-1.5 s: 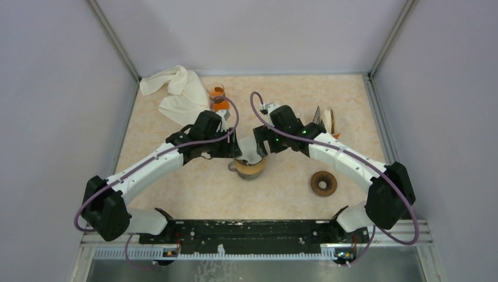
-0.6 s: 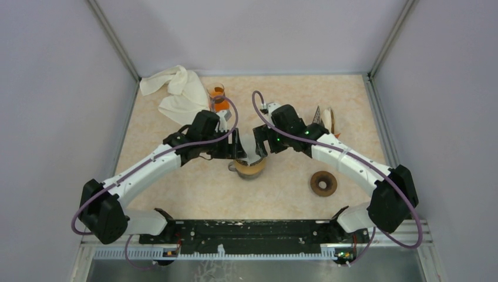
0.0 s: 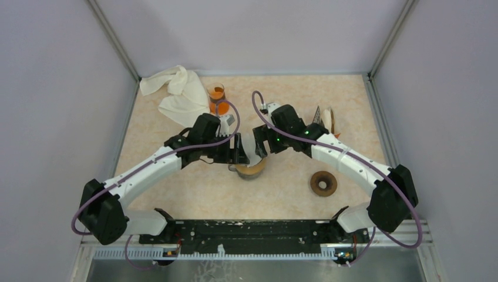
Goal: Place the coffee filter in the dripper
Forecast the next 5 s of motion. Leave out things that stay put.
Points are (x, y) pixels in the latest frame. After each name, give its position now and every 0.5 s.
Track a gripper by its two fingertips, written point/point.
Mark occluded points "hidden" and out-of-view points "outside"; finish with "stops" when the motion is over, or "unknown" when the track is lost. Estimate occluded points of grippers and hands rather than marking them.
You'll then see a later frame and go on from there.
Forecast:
robot's left gripper: (235, 161)/(249, 162) (236, 162)/(250, 162) (234, 159)/(249, 160) (235, 158)/(249, 159) (232, 158)/(247, 159) (227, 154)/(242, 155) (227, 156)/(240, 157) stops

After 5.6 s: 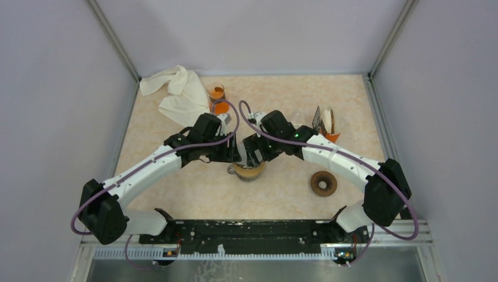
robot's left gripper: (228, 158)/(240, 159) (228, 158)/(241, 159) (228, 157)/(242, 158) (229, 153)/(244, 154) (221, 148)/(236, 148) (222, 151)/(237, 151) (224, 154)/(238, 152) (227, 156)/(240, 155) (228, 154)/(240, 153) (227, 156)/(240, 156) (226, 158)/(239, 158)
robot's right gripper: (248, 164)/(264, 154) (250, 165)/(266, 155) (251, 160)/(269, 150) (252, 157)/(270, 147) (255, 150)/(273, 140) (251, 149)/(269, 139) (246, 159)/(264, 148) (245, 163)/(261, 152) (249, 157)/(267, 146) (255, 150)/(273, 141) (258, 155)/(276, 146)

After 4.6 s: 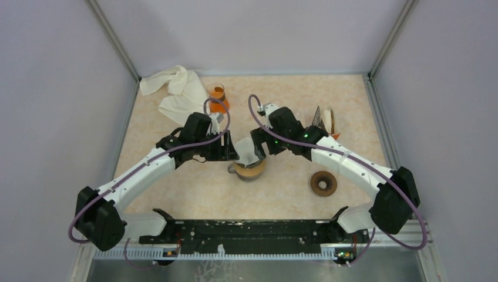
robot's left gripper: (226, 158)/(239, 157) (227, 158)/(239, 158) (227, 158)/(239, 158) (226, 157)/(239, 158) (225, 155)/(240, 155) (223, 148)/(239, 148) (220, 157)/(235, 161) (222, 168)/(234, 174) (225, 162)/(236, 172) (231, 164)/(236, 171) (238, 164)/(240, 166)
robot's right gripper: (256, 152)/(274, 143) (258, 155)/(276, 146) (257, 155)/(275, 146) (257, 155)/(275, 146) (256, 155)/(274, 146) (257, 152)/(275, 143) (266, 147)/(285, 136) (278, 145)/(298, 133) (284, 148)/(305, 134) stops

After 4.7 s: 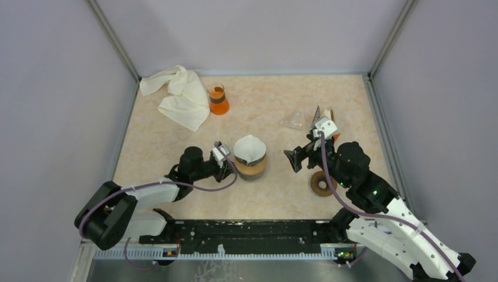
white paper coffee filter: (250, 149) (254, 138) (259, 127) (262, 119) (264, 115) stops
glass server with wood-collared dripper: (249, 163) (254, 152) (258, 142) (261, 135) (264, 131) stops
orange glass carafe: (218, 100) (218, 100) (218, 100) (218, 100) (218, 100) (218, 100) (218, 100) (218, 100) (218, 100) (218, 102) (219, 115)
robot's left gripper: (235, 164)/(237, 168) (241, 163)/(242, 166) (244, 152)/(247, 154) (250, 137)/(253, 138) (241, 127)/(254, 136) (216, 119)/(234, 125) (203, 105)/(221, 102) (197, 97)/(211, 91) (205, 94)/(214, 90) (210, 92)/(212, 91) (211, 99)/(211, 99)
robot's right gripper: (285, 149)/(306, 135) (285, 149)/(307, 134) (287, 147)/(310, 133) (289, 146)/(312, 133) (290, 146)/(313, 133) (291, 146)/(315, 133) (293, 146)/(317, 134) (294, 146)/(317, 134) stops

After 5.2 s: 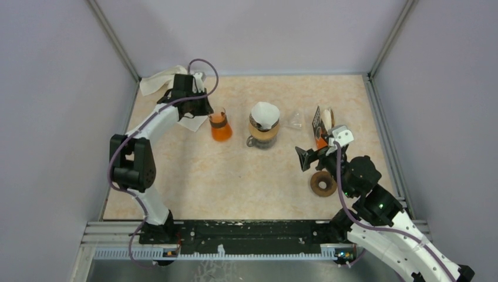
orange glass carafe: (220, 125) (232, 155) (240, 174) (243, 178) stops
brown wooden dripper ring: (323, 183) (323, 183) (323, 183) (323, 183) (323, 183) (323, 183) (323, 183) (325, 182) (328, 179) (312, 163) (285, 151)
robot's left gripper: (213, 111)/(213, 111) (225, 142)/(225, 142) (237, 161)/(237, 161) (238, 164)/(238, 164) (234, 159)/(241, 161) (212, 149)/(232, 154) (193, 138)/(214, 142) (189, 140)/(210, 144) (187, 140)/(209, 143) (183, 140)/(205, 142) (177, 140)/(199, 140)
robot's right gripper: (296, 145)/(321, 134) (295, 146)/(320, 134) (288, 147)/(312, 137) (285, 155)/(309, 150) (288, 161)/(312, 160) (298, 163)/(321, 168) (309, 170)/(326, 178) (314, 178)/(322, 182) (316, 175)/(323, 178) (300, 161)/(307, 162) (273, 153)/(280, 150)

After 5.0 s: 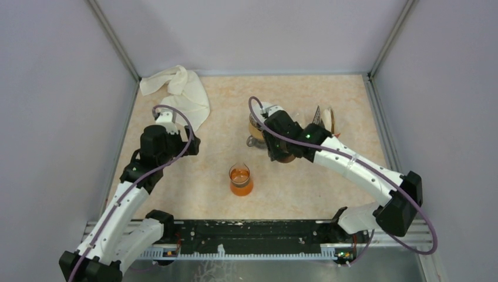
brown wooden dripper ring: (283, 150) (255, 158) (242, 168) (240, 171) stops
robot's left gripper: (177, 140)/(198, 139) (168, 141)/(189, 137) (167, 141)/(188, 136) (168, 141)/(189, 137) (169, 141)/(190, 137) (170, 141)/(190, 137) (170, 141)/(191, 137) (173, 141)/(193, 138) stops
robot's right gripper: (270, 154)/(278, 151) (244, 166)/(250, 161) (233, 179)/(238, 173) (230, 185)/(235, 178) (231, 183)/(236, 176) (227, 185)/(237, 171) (236, 162)/(253, 146) (281, 125)/(302, 118) (294, 115)/(312, 113) (294, 116)/(308, 116) (292, 115)/(297, 116)

